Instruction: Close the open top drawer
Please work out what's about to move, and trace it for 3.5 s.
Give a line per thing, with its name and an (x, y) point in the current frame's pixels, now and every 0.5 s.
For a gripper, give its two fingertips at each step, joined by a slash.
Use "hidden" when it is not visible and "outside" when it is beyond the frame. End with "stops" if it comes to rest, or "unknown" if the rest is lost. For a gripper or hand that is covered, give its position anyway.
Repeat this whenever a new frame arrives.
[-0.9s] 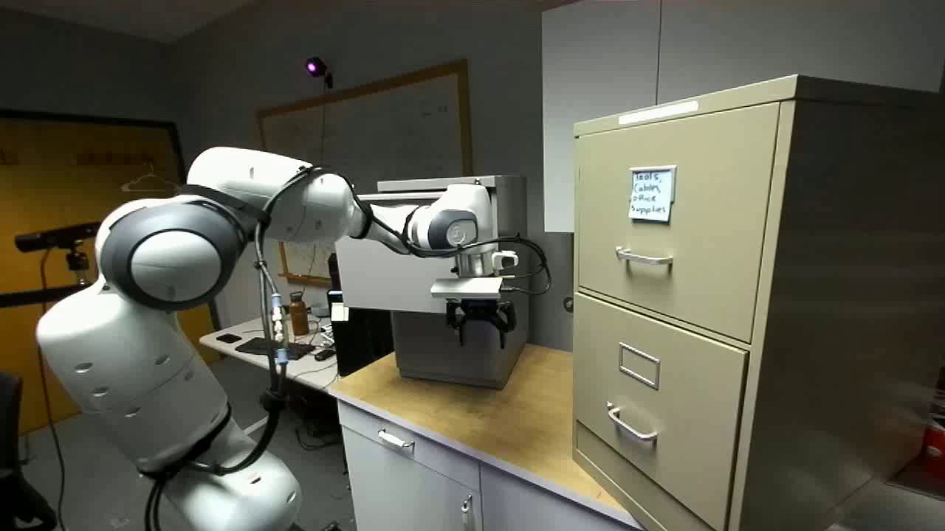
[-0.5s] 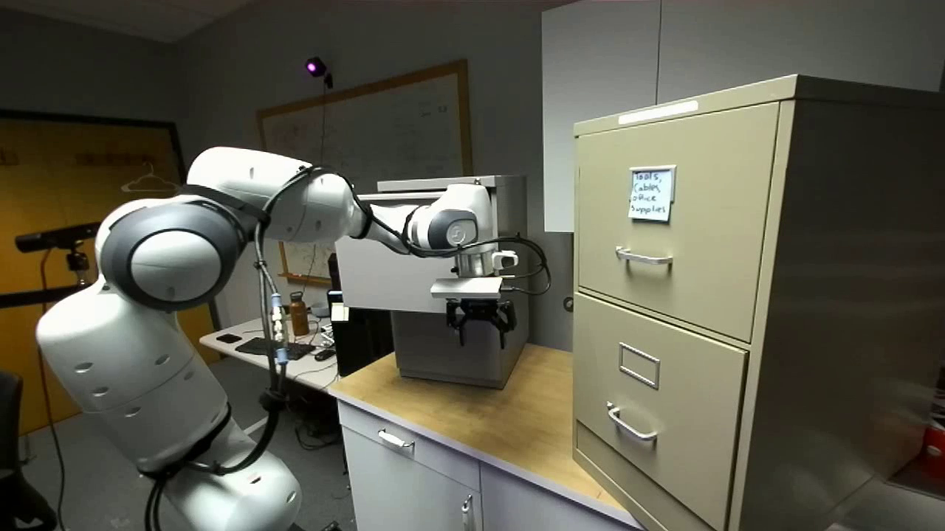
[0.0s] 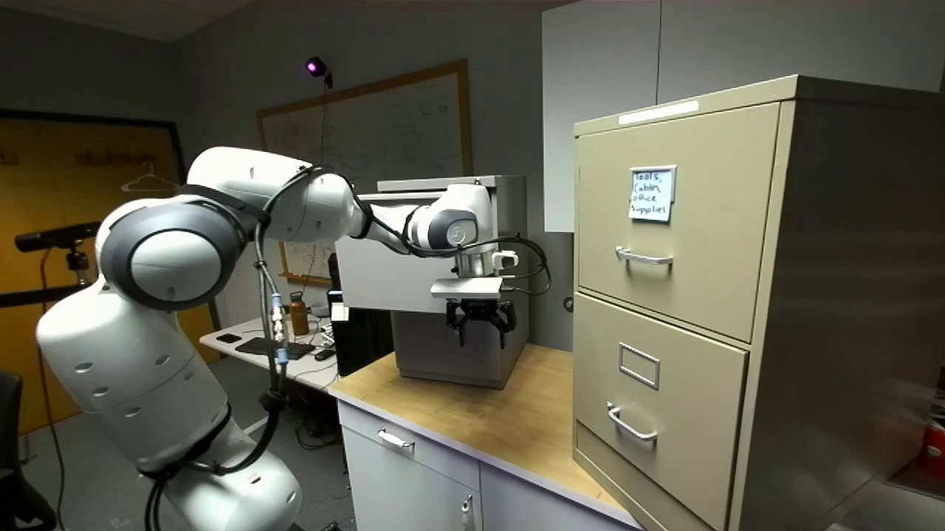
gray cabinet drawer: (409, 257) (409, 257) (409, 257) (409, 257) (409, 257) (412, 255) (422, 251) (428, 248)
gripper: (504, 346)/(467, 344) (504, 347)/(467, 345) (502, 336)/(465, 336) (491, 300)/(463, 304) (465, 273)/(460, 274) (450, 254)/(447, 255) (453, 247)/(451, 248) (457, 237)/(456, 237)

